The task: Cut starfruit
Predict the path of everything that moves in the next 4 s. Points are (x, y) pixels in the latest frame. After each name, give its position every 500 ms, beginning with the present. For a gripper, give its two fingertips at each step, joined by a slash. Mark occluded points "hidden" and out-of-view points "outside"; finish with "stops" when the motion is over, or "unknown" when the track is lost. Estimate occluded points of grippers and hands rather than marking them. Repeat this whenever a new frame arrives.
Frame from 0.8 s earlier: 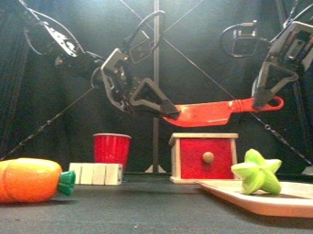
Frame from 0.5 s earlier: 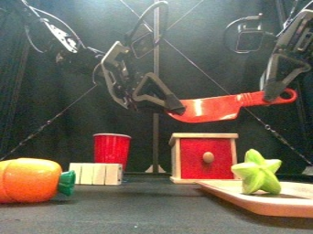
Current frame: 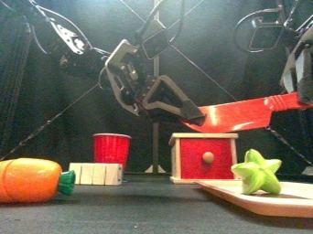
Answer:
red toy knife: (251, 114) (255, 128) (257, 135) (259, 141) (261, 147) (263, 152) (264, 155) (264, 165) (265, 175)
green toy starfruit: (257, 173) (257, 173) (257, 173) (257, 173) (258, 173) (260, 174) (261, 175) (265, 177) (268, 179)
left gripper: (204, 122)/(199, 122) (207, 138)/(202, 139) (209, 144)/(204, 144) (211, 150)/(206, 151) (213, 155)/(208, 156) (214, 158)/(209, 159) (214, 161)/(210, 161) (213, 170)/(208, 170) (212, 178)/(207, 178)
right gripper: (306, 103)/(299, 101) (310, 117)/(303, 114) (311, 123)/(306, 120) (311, 129)/(309, 126) outside outside outside outside outside

